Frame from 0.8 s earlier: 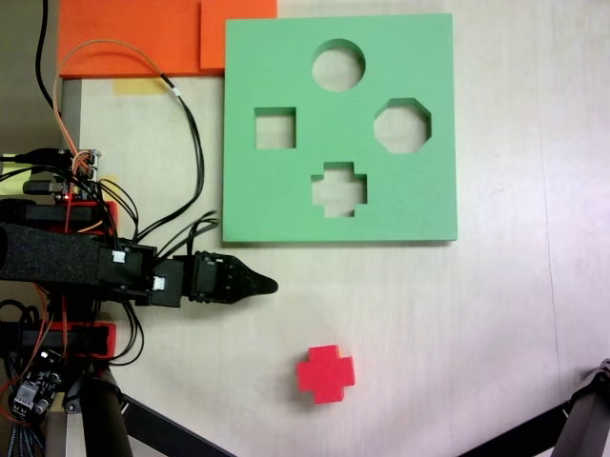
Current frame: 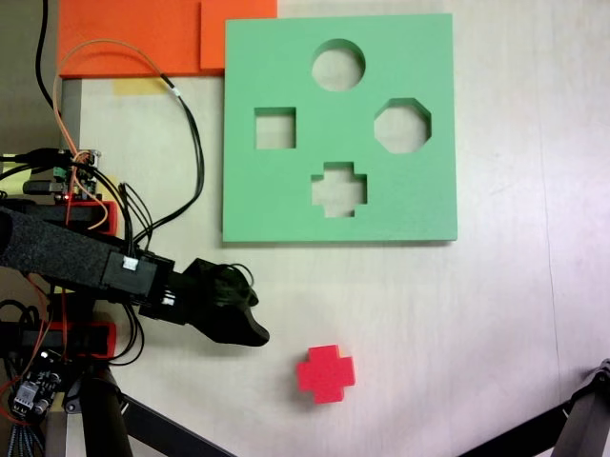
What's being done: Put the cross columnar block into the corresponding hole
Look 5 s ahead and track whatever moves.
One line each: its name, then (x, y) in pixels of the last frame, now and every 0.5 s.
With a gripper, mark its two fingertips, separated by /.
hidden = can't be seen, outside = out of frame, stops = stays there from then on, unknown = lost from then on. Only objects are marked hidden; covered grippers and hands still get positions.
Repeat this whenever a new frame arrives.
red cross-shaped block: (325, 374) (325, 374) (325, 374) (325, 374) (325, 374) (326, 365) (315, 341) (331, 242) (342, 188) (340, 178) (337, 178)
gripper: (271, 339)/(262, 311) (275, 341)/(274, 307) (310, 379)/(300, 316) (320, 403)/(312, 341) (330, 410)/(319, 349) (328, 402)/(316, 348) (305, 371)/(299, 319) (307, 280)/(308, 228) (336, 210)/(332, 160) (334, 204)/(328, 155) (325, 205)/(318, 157)

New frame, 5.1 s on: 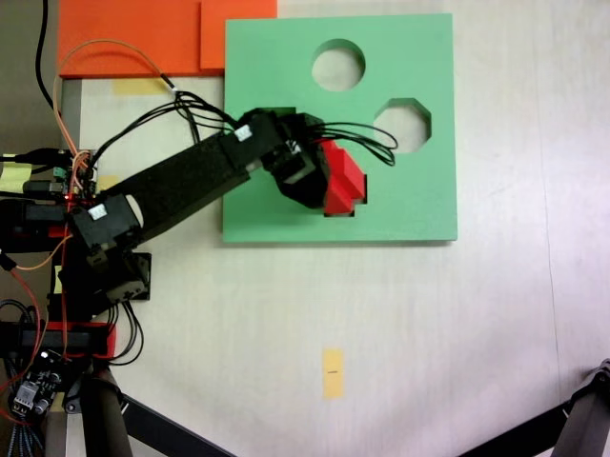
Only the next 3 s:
gripper: (325, 206)/(319, 158) (330, 210)/(324, 162) (327, 210)/(298, 155) (319, 274)/(292, 268) (290, 286)/(270, 281) (276, 284)/(254, 283) (276, 284)/(254, 283)

